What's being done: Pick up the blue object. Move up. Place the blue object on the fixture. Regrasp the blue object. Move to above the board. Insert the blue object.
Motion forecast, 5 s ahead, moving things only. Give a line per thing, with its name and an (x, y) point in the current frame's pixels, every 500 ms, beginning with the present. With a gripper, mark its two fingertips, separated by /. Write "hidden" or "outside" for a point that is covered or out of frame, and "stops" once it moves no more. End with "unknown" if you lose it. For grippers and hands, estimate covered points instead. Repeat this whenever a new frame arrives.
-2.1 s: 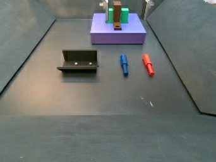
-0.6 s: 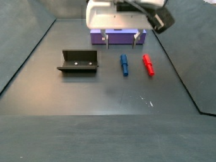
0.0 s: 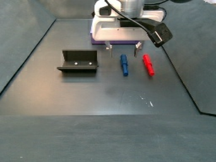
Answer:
blue peg: (125, 65) (125, 65) (125, 65) (125, 65) (124, 65) (122, 63) (122, 63) (122, 58) (122, 49) (112, 49) (99, 47)
gripper: (110, 55)/(133, 55) (111, 57)/(132, 57) (110, 57)/(132, 58) (111, 58)/(132, 59) (117, 59)/(127, 59) (115, 58)/(124, 58) (115, 57)/(125, 57) (114, 55)/(123, 55) (115, 44)/(125, 44) (105, 42)/(116, 43) (92, 40)/(103, 41)

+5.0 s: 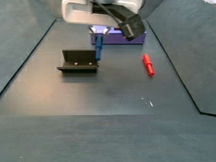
blue peg: (99, 47) (88, 45) (81, 46) (82, 50) (84, 52) stops
gripper: (92, 40)/(103, 41) (80, 36)/(91, 38) (74, 34)/(85, 35) (77, 40)/(88, 41) (78, 43)/(89, 44) (78, 41)/(89, 42) (74, 42)/(93, 45) (70, 36)/(94, 40) (72, 36)/(96, 40) (75, 39)/(99, 42) (73, 40)/(98, 43)

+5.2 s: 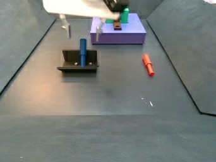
blue peg: (83, 52) (83, 52) (83, 52) (83, 52) (83, 52) (83, 52) (82, 52) (81, 50) (80, 40) hidden hidden
gripper: (68, 36)/(94, 39) (63, 36)/(89, 37) (70, 41)/(95, 41) (69, 45)/(93, 46) (70, 47)/(94, 47) (77, 47)/(88, 47) (76, 47)/(87, 47) (78, 47)/(89, 47) (73, 29)/(85, 30) outside outside

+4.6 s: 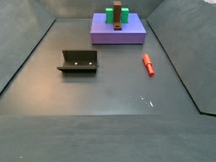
blue peg: hidden hidden hidden hidden hidden (116, 3) (111, 2) (105, 1) (112, 1) (116, 1) (116, 2)

